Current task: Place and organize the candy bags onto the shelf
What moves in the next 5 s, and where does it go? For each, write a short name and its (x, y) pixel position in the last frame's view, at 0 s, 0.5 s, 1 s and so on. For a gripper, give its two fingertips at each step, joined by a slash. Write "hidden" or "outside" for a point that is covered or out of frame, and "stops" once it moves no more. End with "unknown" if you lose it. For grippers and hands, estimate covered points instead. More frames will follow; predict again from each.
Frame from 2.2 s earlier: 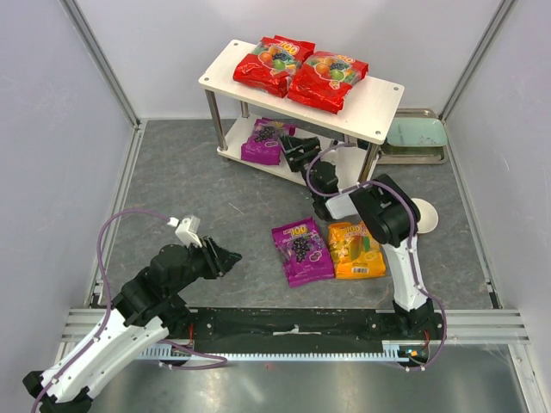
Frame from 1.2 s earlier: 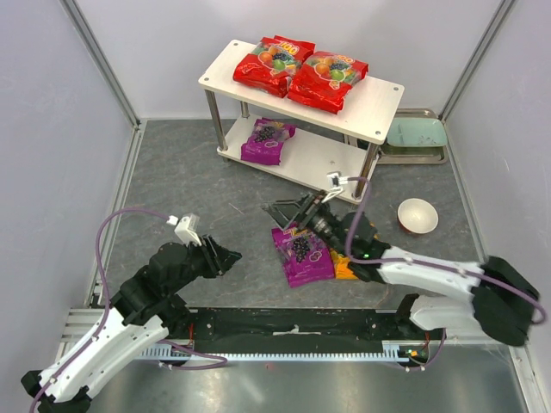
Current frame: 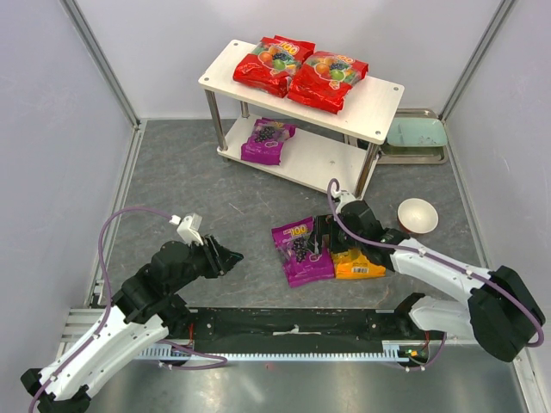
purple candy bag: (302, 251) (302, 251) (306, 245) (308, 225) (302, 194) (297, 163) (301, 157) (305, 150) (305, 152) (305, 154) (306, 157)
robot's right gripper: (306, 245)/(329, 242) (306, 245)/(326, 241) (313, 242)/(313, 242) (317, 219)/(317, 219) (311, 186)/(311, 186) (304, 158)/(304, 158) (312, 151)/(312, 151) (312, 143)/(312, 143) (311, 143)/(312, 144) (304, 142)/(322, 149) (303, 149)/(322, 157)

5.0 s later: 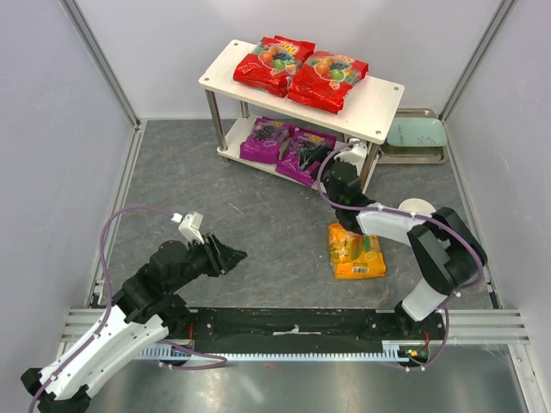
orange candy bag: (356, 250) (356, 250) (356, 250) (353, 248) (346, 243) (349, 239) (334, 245) (306, 255) (283, 270) stops
robot's right gripper: (303, 149)/(322, 157) (316, 197)/(338, 205) (356, 241)/(379, 256) (365, 247)/(387, 264) (360, 248)/(366, 252) (362, 231)/(362, 231) (338, 242)/(338, 242) (286, 274)/(295, 267) (263, 279)/(282, 265) (305, 246)/(331, 243) (291, 261)/(307, 257)

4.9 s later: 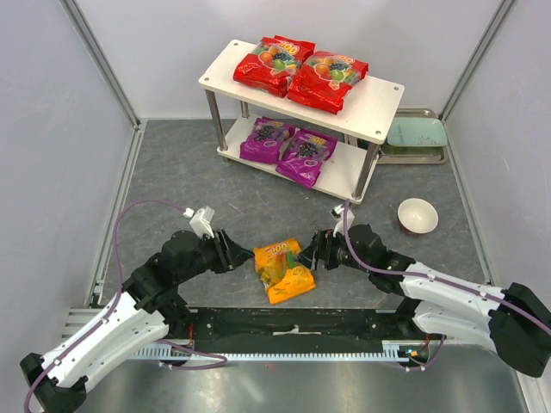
orange candy bag: (284, 270) (284, 270) (287, 232) (290, 188) (352, 119) (393, 82) (383, 80) (376, 100) (373, 99) (371, 97) (361, 92)
red candy bag: (327, 81) (327, 81) (327, 81) (327, 81) (327, 81) (327, 81) (325, 81) (325, 81) (324, 80) (322, 79) (314, 74)
robot's right gripper: (294, 258)/(312, 254) (291, 265)/(306, 261) (294, 266)/(294, 266) (301, 192)/(301, 192) (355, 91)/(355, 91) (405, 61)/(405, 61) (392, 51)/(392, 51) (391, 89)/(391, 89) (387, 93)/(387, 93) (385, 91)/(385, 91) (371, 87)/(371, 87)

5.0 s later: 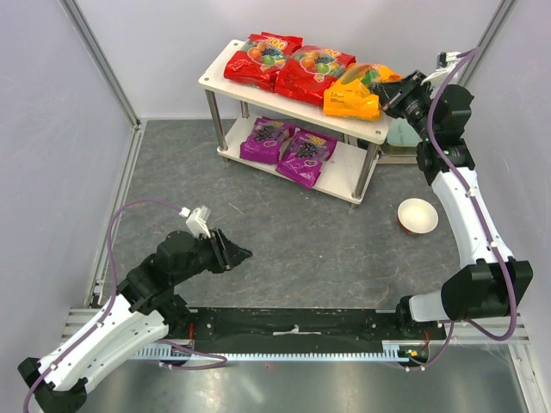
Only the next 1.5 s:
robot's right gripper: (371, 86)/(371, 86) (372, 90)/(385, 97) (400, 100)/(425, 111) (399, 163)/(424, 174)

